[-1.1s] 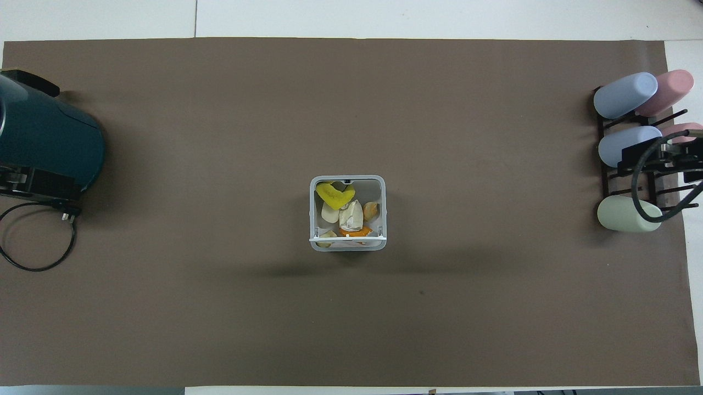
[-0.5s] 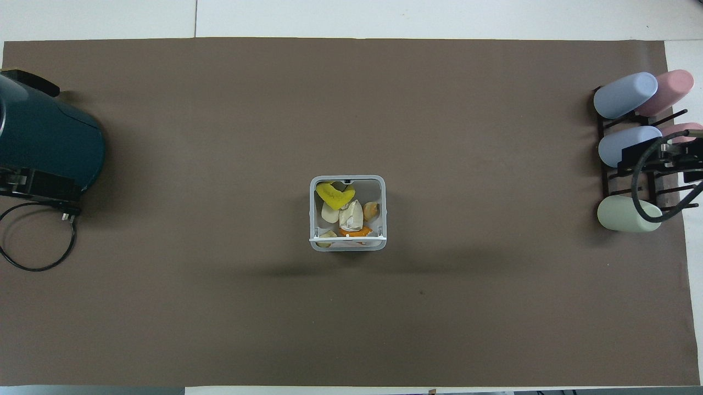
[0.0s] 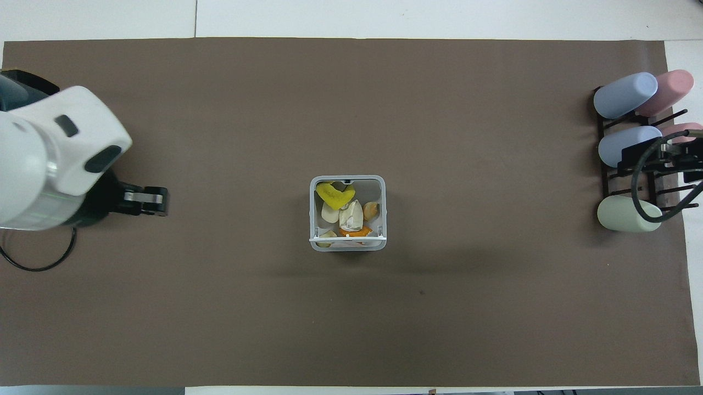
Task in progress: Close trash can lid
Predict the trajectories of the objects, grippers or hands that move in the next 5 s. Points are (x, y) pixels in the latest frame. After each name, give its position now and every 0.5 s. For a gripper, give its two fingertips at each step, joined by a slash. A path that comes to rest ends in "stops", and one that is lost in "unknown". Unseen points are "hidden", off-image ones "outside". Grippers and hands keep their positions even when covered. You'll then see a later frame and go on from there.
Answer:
white trash can lid: (348, 239) (348, 239) (348, 239) (348, 232) (348, 220) (348, 213) stops
robot's left gripper: (163, 206)/(134, 205) (307, 260)/(307, 260) (338, 258)/(338, 258) (340, 229)/(339, 229) (338, 203)/(338, 203) (335, 185)/(334, 185) (337, 181)/(337, 181) (338, 181)/(337, 181) (335, 181)/(334, 181) (260, 158)/(248, 160) (96, 166)/(38, 167)

